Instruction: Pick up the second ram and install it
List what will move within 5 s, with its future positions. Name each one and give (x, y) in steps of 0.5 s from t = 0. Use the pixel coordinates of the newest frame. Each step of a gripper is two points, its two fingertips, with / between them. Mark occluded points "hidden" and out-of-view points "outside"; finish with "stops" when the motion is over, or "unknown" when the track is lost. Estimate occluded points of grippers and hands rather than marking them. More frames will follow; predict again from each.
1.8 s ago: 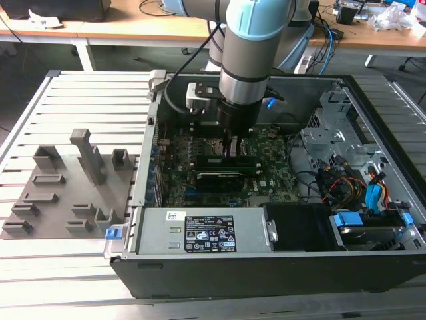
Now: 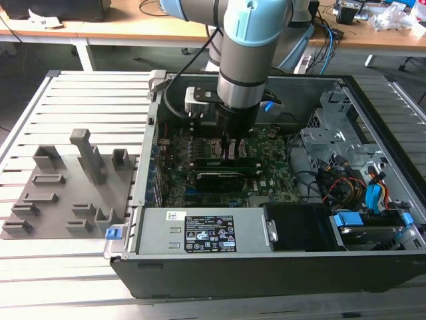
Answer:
gripper: (224, 168)/(224, 170) (224, 169)/(224, 171) (224, 168)/(224, 172) (225, 157)/(225, 158) (226, 157)/(226, 157) (226, 157)/(226, 157) (226, 157)/(226, 157) (245, 159)/(245, 159) (253, 162)/(254, 162) (253, 167)/(253, 167) (242, 163)/(242, 163)

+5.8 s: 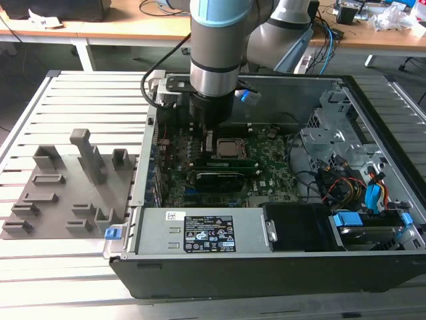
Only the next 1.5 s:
gripper: (205, 164)/(205, 165) (201, 167)/(201, 167) (207, 165)/(207, 165) (221, 160)/(221, 160)

